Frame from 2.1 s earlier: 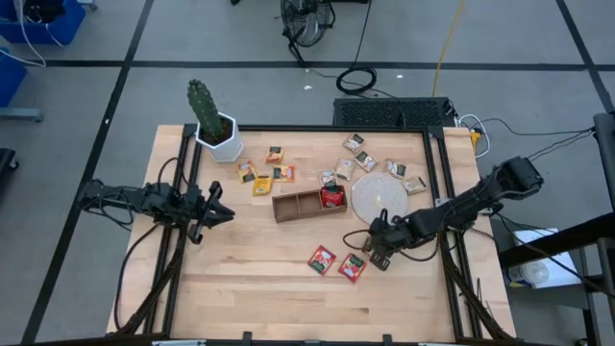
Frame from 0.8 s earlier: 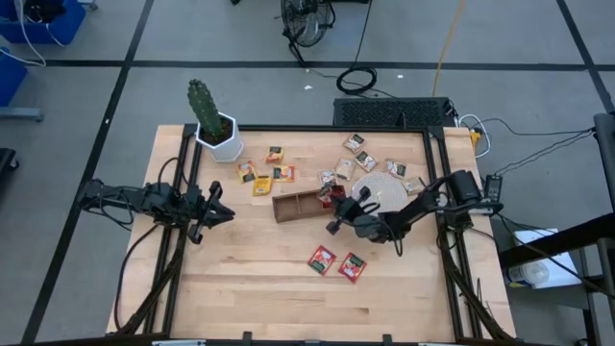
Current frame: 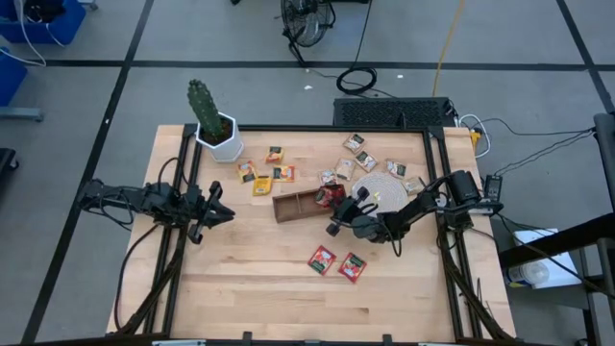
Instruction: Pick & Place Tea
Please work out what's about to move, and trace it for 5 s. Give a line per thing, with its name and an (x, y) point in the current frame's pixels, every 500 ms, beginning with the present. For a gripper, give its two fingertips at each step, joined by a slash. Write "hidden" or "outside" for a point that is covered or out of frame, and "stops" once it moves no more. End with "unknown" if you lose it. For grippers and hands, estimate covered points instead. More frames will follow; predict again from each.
robot's right gripper: (327, 198)/(330, 194) (325, 200)/(331, 193) (325, 199)/(327, 194) (332, 204)/(332, 204) (331, 205)/(331, 205) (334, 206)/(334, 206) (328, 200)/(328, 200) (323, 208)/(323, 208) (340, 268)/(336, 257) (347, 296)/(342, 278) (359, 294)/(359, 279)

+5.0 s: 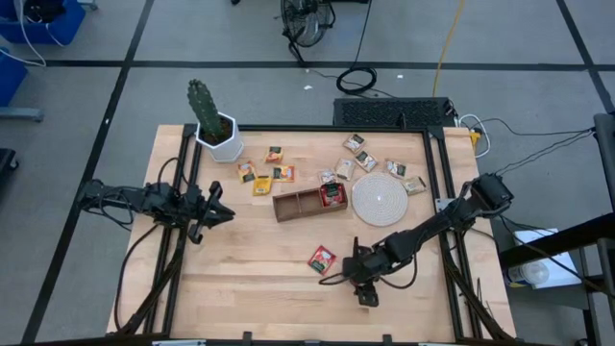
robot's right gripper: (359, 294)/(359, 279) (381, 265)/(383, 254) (396, 245)/(401, 237) (397, 254)/(412, 246) (385, 244)/(400, 243) (381, 238)/(396, 237) (385, 242)/(396, 240) (349, 259)/(354, 255) (333, 304)/(328, 291) (362, 241)/(370, 227) (365, 251)/(375, 240)

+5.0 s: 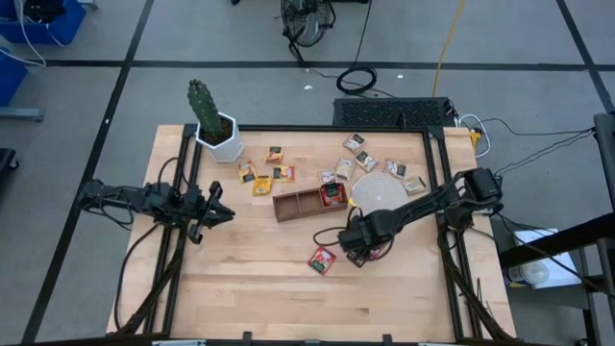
red tea packet: (375, 244) hidden hidden (333, 192) (332, 191) (330, 190) (330, 191) (331, 193) stops
robot's right gripper: (365, 251)/(375, 240) (374, 256)/(380, 250) (355, 254)/(355, 254) (330, 213)/(330, 212) (329, 196)/(329, 195) (330, 196)/(331, 191) (328, 199)/(330, 188) (327, 204)/(328, 191) (329, 205)/(332, 191) (325, 206)/(327, 196) (327, 203)/(327, 203)

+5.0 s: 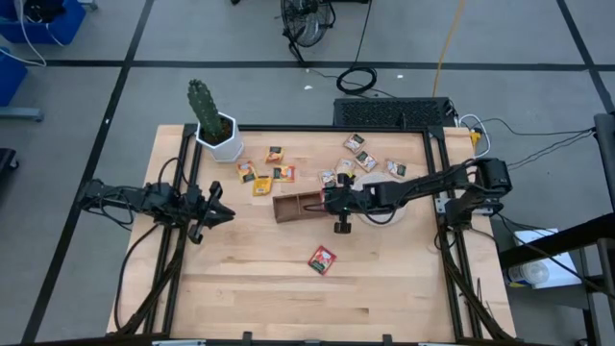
robot's right gripper: (327, 203)/(327, 203) (329, 200)/(329, 200) (333, 201)/(333, 201) (334, 201)/(334, 200) (332, 201)/(332, 201) (336, 203)/(336, 203) (336, 204)/(336, 204) (339, 205)/(339, 205) (330, 202)/(330, 202) (327, 256)/(326, 253) (331, 268)/(323, 254)

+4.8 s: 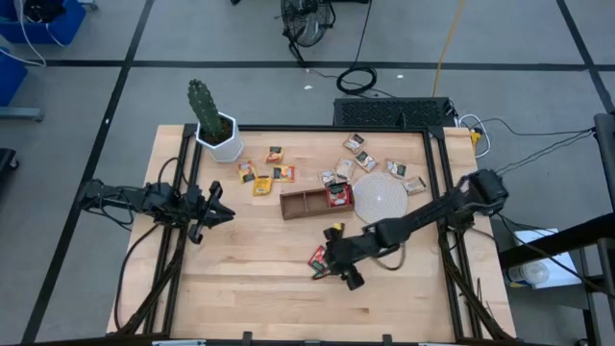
red tea packet: (322, 259) hidden (321, 261) (319, 261) hidden hidden (318, 255) (318, 253) hidden (340, 191) (337, 191)
robot's right gripper: (327, 274)/(321, 259) (324, 264)/(314, 252) (327, 263)/(318, 252) (327, 258)/(325, 255) (306, 237)/(306, 237) (317, 260)/(310, 245) (324, 259)/(318, 241) (324, 253)/(322, 245) (323, 244)/(322, 243) (336, 197)/(336, 197) (334, 197)/(334, 196)

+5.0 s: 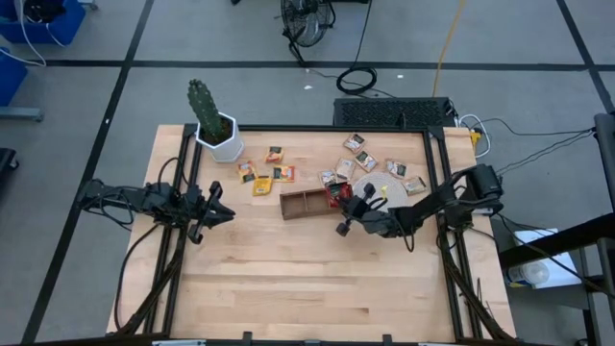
robot's right gripper: (334, 197)/(334, 196) (334, 195)/(335, 193) (334, 195)/(339, 189) (333, 198)/(338, 190) (335, 192)/(341, 185) (329, 195)/(332, 188) (339, 196)/(339, 196) (341, 196)/(341, 196) (336, 187)/(337, 184) (322, 194)/(323, 181) (323, 191)/(324, 184)

